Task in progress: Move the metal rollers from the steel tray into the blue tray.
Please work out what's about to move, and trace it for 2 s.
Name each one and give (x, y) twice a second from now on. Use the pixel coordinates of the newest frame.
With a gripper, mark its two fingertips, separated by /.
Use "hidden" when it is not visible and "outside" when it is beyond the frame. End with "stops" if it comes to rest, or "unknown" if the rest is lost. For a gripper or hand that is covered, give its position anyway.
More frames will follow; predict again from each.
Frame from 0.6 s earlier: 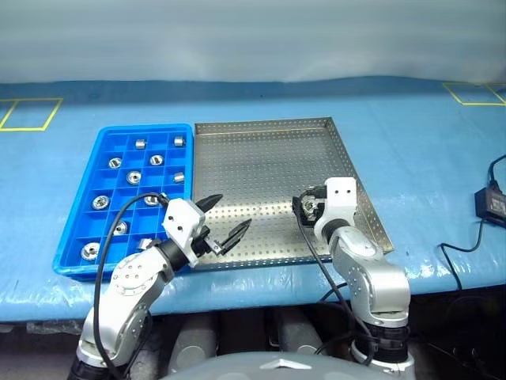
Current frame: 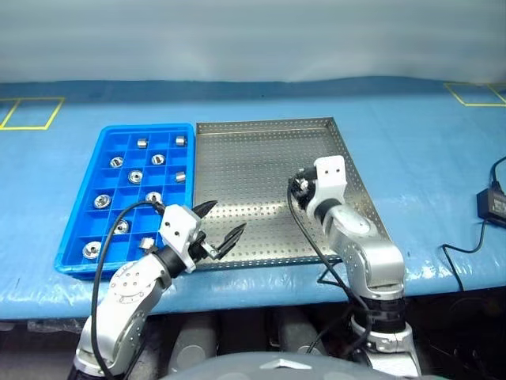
metal roller: (301, 187) (232, 183) (208, 203) (198, 210) hidden
left gripper: (217, 201)/(246, 223) (188, 212)/(221, 230) (180, 221)/(213, 239) (188, 209)/(221, 230) (194, 183)/(225, 202)
right gripper: (292, 187)/(310, 181) (221, 180)/(239, 177) (199, 201)/(217, 198) (203, 196)/(229, 186) (243, 192)/(276, 180)

